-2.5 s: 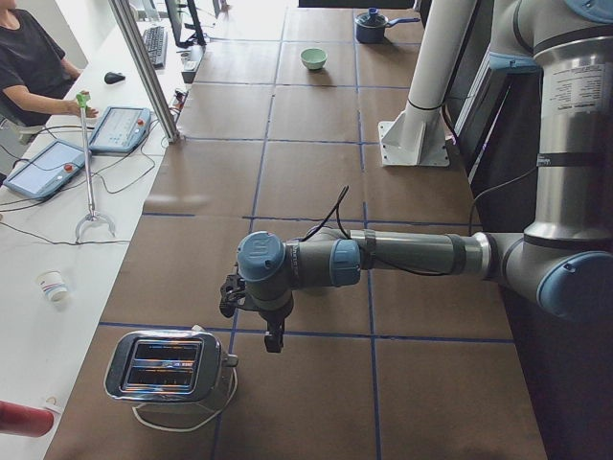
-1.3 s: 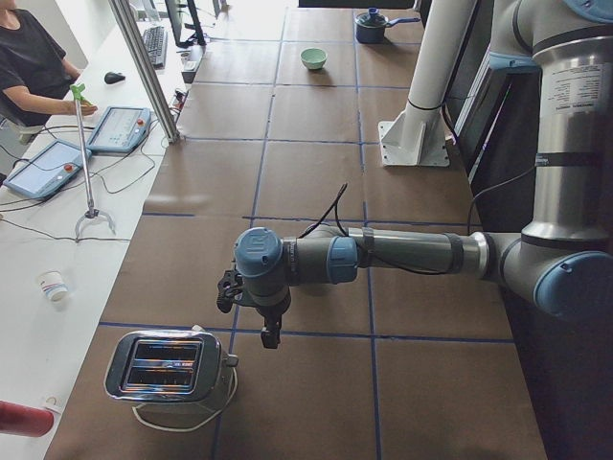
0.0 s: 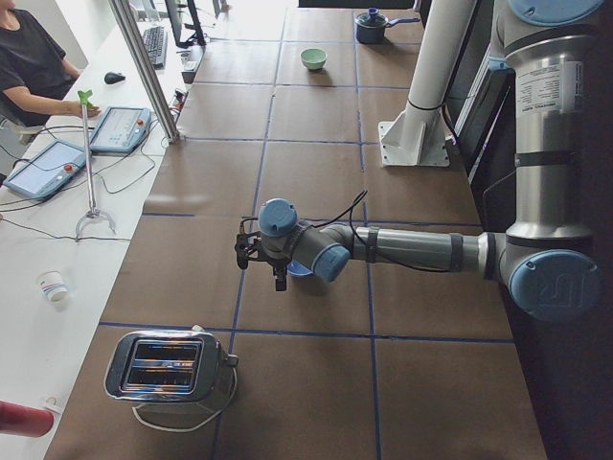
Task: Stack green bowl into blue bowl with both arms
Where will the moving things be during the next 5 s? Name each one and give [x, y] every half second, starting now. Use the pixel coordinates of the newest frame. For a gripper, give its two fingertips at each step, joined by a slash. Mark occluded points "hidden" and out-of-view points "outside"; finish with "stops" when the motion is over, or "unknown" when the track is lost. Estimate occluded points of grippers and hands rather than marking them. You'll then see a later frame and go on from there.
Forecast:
blue bowl: [300, 263] [299, 257] [299, 252] [299, 247] [299, 200] [299, 150] [299, 134] stops
robot's left gripper: [282, 284]/[280, 255] [295, 285]/[293, 259] [300, 281]/[299, 266] [305, 262]/[305, 260] [295, 197]/[295, 196] [308, 147]/[308, 146] [304, 145]/[303, 144] [303, 144]/[299, 133] [308, 139]/[303, 121] [309, 147]/[308, 128] [312, 148]/[311, 128]
robot's right gripper: outside outside outside outside outside outside outside outside [297, 17]/[299, 12] [303, 39]/[306, 34] [309, 53]/[312, 47]

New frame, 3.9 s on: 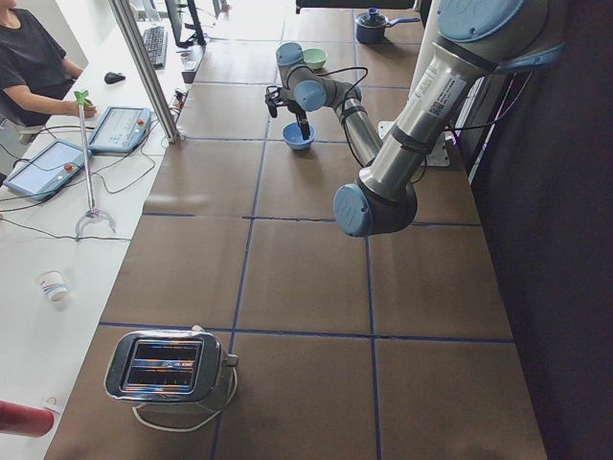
robot's left gripper: [306, 139]/[301, 121] [309, 146]/[307, 127] [311, 148]/[311, 128] [313, 148]/[312, 128] [311, 151]/[310, 131] [311, 163]/[310, 144] [306, 184]/[303, 165] [295, 204]/[296, 184] [293, 212]/[294, 192] [293, 215]/[295, 195] [293, 218]/[295, 197]
robot's right gripper: [296, 13]/[298, 8] [302, 36]/[305, 31] [308, 52]/[311, 46] [311, 56]/[314, 51] [313, 55]/[313, 55] [309, 53]/[309, 53] [288, 60]/[288, 60] [292, 96]/[292, 96] [301, 113]/[302, 113] stops

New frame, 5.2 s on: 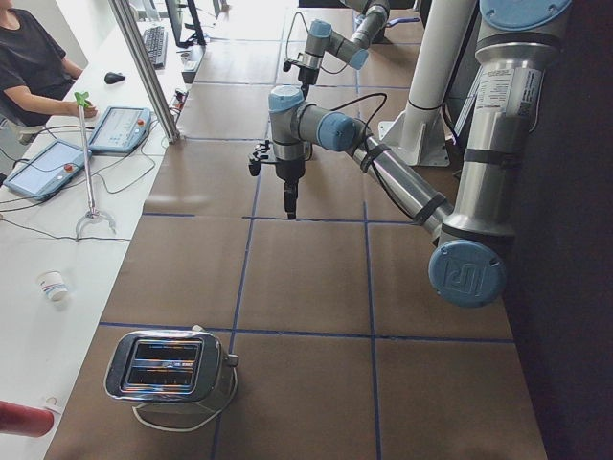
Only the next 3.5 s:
robot's left gripper: [293, 218]/[294, 198] [285, 228]/[289, 206] [268, 271]/[275, 241] [273, 326]/[279, 290] [278, 362]/[284, 325] [274, 365]/[278, 327] [271, 358]/[275, 321] [271, 358]/[275, 321]
robot's right gripper: [296, 114]/[298, 109] [283, 86]/[285, 79] [282, 45]/[280, 36] [295, 17]/[292, 10] [301, 12]/[300, 6] [301, 7]/[301, 1] [304, 3]/outside [304, 1]/outside

